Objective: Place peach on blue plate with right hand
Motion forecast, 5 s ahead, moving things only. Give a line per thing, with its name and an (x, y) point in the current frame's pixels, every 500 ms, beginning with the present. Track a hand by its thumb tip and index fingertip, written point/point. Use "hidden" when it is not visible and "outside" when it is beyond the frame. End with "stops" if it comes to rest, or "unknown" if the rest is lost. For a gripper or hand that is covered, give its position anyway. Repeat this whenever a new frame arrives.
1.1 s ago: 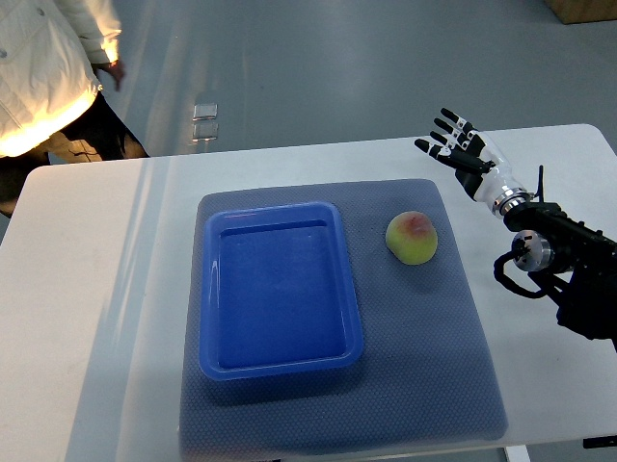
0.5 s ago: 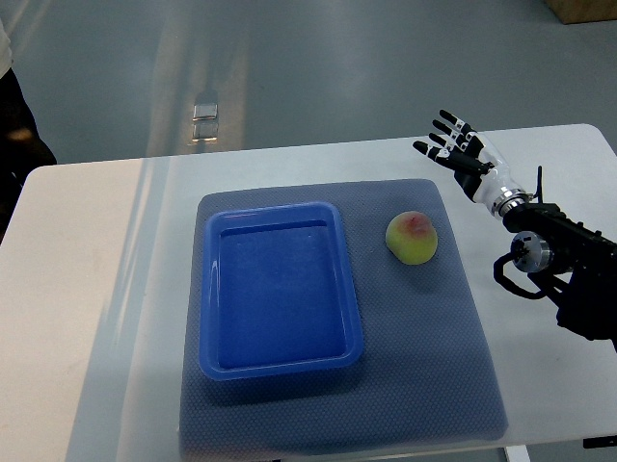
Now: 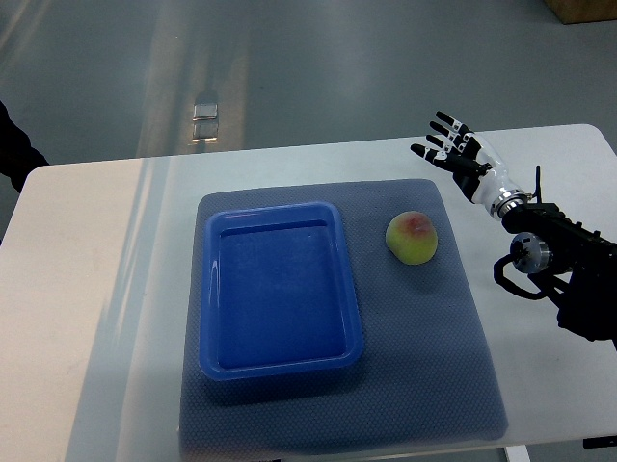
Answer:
yellow-red peach: (412, 238) (412, 238) (412, 238) (412, 238) (411, 237) (410, 233) (376, 213) (307, 218) (280, 262) stops
black and white robot hand: (412, 147)/(438, 114) (408, 152)/(433, 115) (411, 162)/(426, 116) (417, 202)/(400, 141) (427, 245)/(392, 189) (424, 247)/(393, 199) (390, 232)/(358, 188) (324, 236)/(285, 191) (310, 243)/(274, 192) (340, 168)/(326, 100) (382, 156)/(390, 107)

